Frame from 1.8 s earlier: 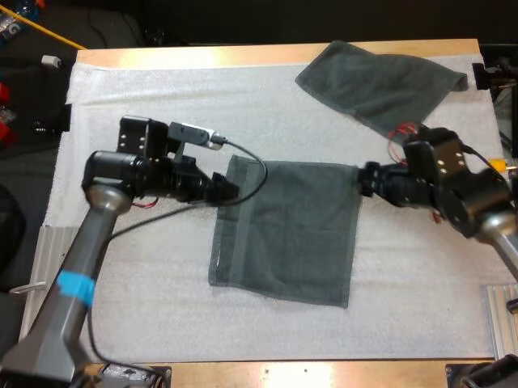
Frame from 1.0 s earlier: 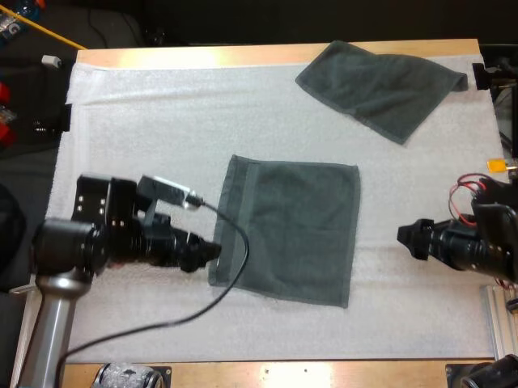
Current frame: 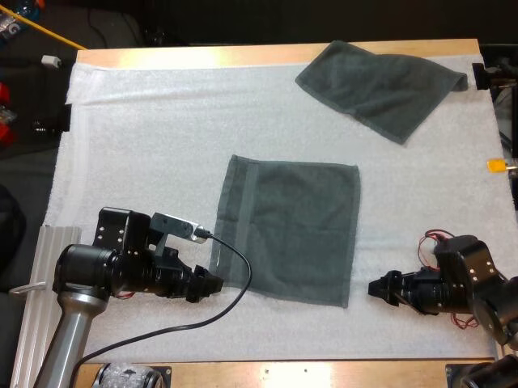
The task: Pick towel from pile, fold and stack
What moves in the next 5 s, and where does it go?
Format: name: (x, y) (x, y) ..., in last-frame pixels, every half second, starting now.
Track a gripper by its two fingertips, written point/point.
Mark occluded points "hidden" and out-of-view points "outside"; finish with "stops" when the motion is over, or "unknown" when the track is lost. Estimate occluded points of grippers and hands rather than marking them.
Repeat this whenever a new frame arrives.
dark green towel: (287, 230) (287, 230) (287, 230) (287, 230) (287, 230) (287, 230) (287, 230) (287, 230) (287, 230) (288, 234) (293, 251)
robot's left gripper: (201, 296)/(206, 254) (201, 295)/(206, 254) (201, 295)/(206, 254) (201, 295)/(206, 254) (201, 295)/(206, 254) (204, 282)/(207, 241) (210, 297)/(213, 259) (218, 293)/(221, 258) (228, 289)/(230, 264) (227, 287)/(227, 286) (233, 307)/(234, 305)
robot's right gripper: (390, 308)/(385, 270) (375, 304)/(370, 267) (350, 311)/(344, 275) (339, 310)/(335, 275) (338, 303)/(336, 289) (341, 289)/(340, 288) (341, 290)/(341, 289) (342, 291)/(342, 290) (343, 290)/(342, 289) (343, 289)/(343, 288) (361, 301)/(360, 300)

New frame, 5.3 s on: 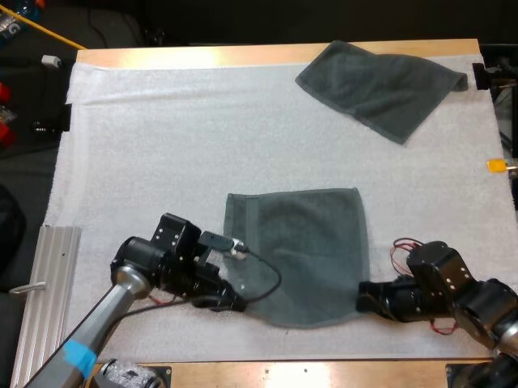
dark green towel: (297, 258) (294, 232) (294, 229) (294, 226) (294, 222) stops
robot's left gripper: (240, 302)/(241, 300) (238, 244)/(238, 242) (239, 215)/(239, 214) (233, 208)/(232, 206) (236, 211)/(231, 183) (242, 201)/(235, 172) (221, 214)/(217, 181) (206, 247)/(203, 211) (201, 268)/(196, 230) stops
robot's right gripper: (363, 303)/(363, 302) (346, 248)/(346, 247) (344, 226)/(344, 225) (352, 212)/(352, 212) (346, 214)/(360, 193) (344, 206)/(355, 181) (363, 211)/(365, 183) (407, 222)/(399, 193) (408, 218)/(403, 190) (370, 220)/(367, 195) (347, 225)/(344, 200)

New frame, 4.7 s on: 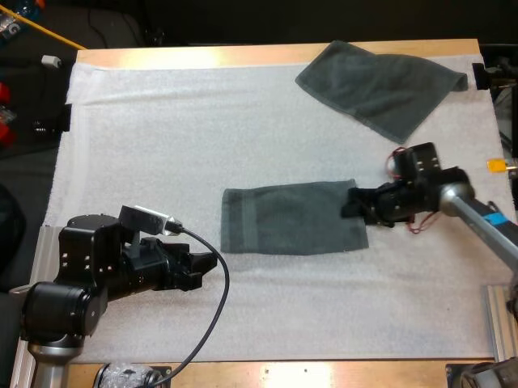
dark green towel: (294, 219) (294, 219) (303, 219) (311, 221) (319, 224) (327, 226) stops
robot's right gripper: (356, 224)/(352, 199) (346, 223)/(343, 205) (359, 213)/(359, 213) (415, 207)/(415, 207) (352, 210)/(352, 210) (320, 220)/(320, 219) (324, 228)/(313, 195) (303, 243)/(295, 209) (287, 259)/(277, 226) (321, 238)/(308, 202) (376, 256)/(365, 216)

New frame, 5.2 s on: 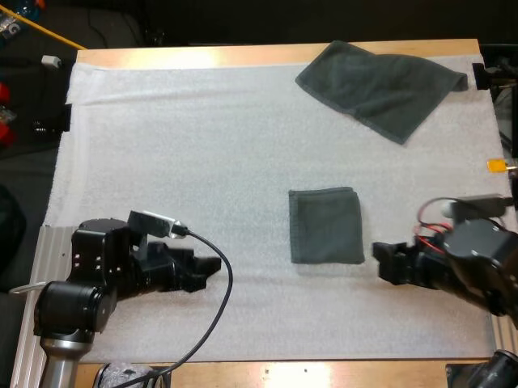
dark green towel: (326, 226) (326, 226) (326, 226) (326, 226) (319, 228) (285, 227) (179, 225) (142, 226) (132, 226) stops
robot's left gripper: (205, 275)/(201, 237) (241, 248)/(238, 206) (283, 239)/(280, 203) (304, 234)/(301, 201) (318, 239)/(318, 216) (275, 224)/(275, 221) (155, 225)/(155, 222) (121, 229)/(120, 226) (110, 225)/(108, 204) (113, 207)/(108, 174) (152, 203)/(148, 166)
robot's right gripper: (401, 263)/(392, 221) (416, 267)/(407, 225) (417, 266)/(407, 225) (428, 276)/(416, 235) stops

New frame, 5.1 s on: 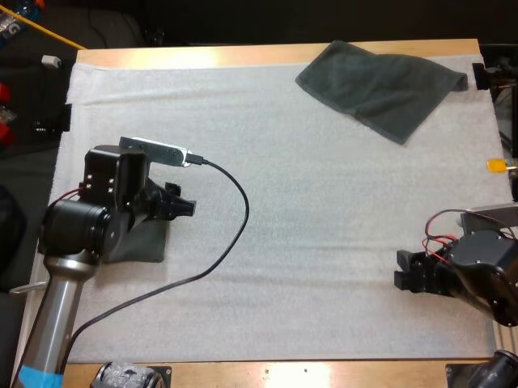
robot's left gripper: (153, 204)/(149, 166) (145, 212)/(142, 174) (130, 221)/(126, 182) (79, 241)/(65, 203) (80, 289)/(58, 256) (85, 334)/(65, 306) (87, 359)/(67, 335) (95, 329)/(77, 304) (110, 288)/(95, 265) (118, 286)/(103, 262) (125, 286)/(111, 262)
robot's right gripper: (430, 271)/(417, 231) (458, 220)/(449, 180) outside outside outside outside outside outside (511, 278)/outside (506, 281)/(512, 253) (506, 281)/(512, 253)

